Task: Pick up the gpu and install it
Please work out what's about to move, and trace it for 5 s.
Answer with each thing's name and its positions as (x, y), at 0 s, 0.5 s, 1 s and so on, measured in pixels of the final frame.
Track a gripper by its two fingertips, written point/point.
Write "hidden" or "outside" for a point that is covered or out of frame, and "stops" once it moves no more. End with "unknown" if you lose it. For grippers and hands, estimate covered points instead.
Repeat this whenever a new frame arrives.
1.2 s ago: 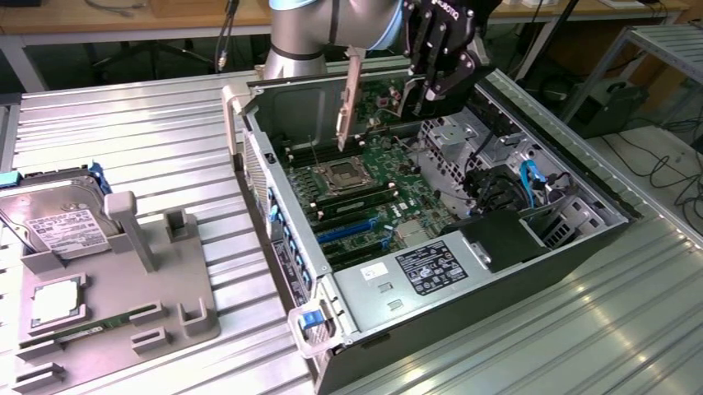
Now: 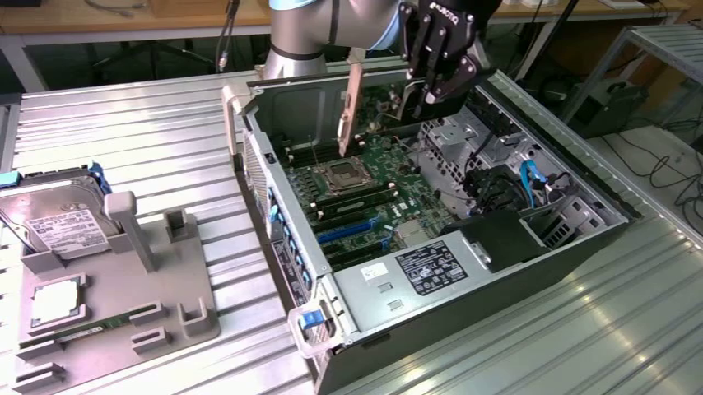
green graphics card with black fan: (404, 100) (404, 101) (403, 103) (403, 104) (403, 106) (403, 108) (402, 110) (402, 111) stops
gripper: (413, 104)/(421, 114) (412, 106)/(420, 115) (412, 107)/(420, 117) (411, 108)/(419, 118) (411, 109)/(419, 119) (410, 111)/(419, 120) (410, 112)/(418, 121) (410, 114)/(418, 123) stops

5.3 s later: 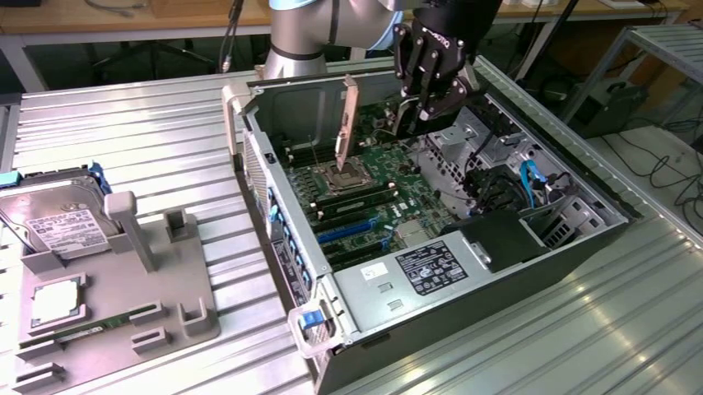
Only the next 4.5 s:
green graphics card with black fan: (400, 117) (399, 119) (397, 121) (397, 124) (396, 126) (395, 128) (394, 131) (393, 134) (391, 138) (390, 142)
gripper: (407, 120)/(415, 130) (407, 122)/(414, 132) (406, 124)/(414, 133) (405, 126)/(413, 135) (405, 128)/(413, 137) (404, 130)/(412, 139) (404, 131)/(411, 141) (403, 134)/(410, 143) (401, 137)/(409, 146) (400, 140)/(407, 150)

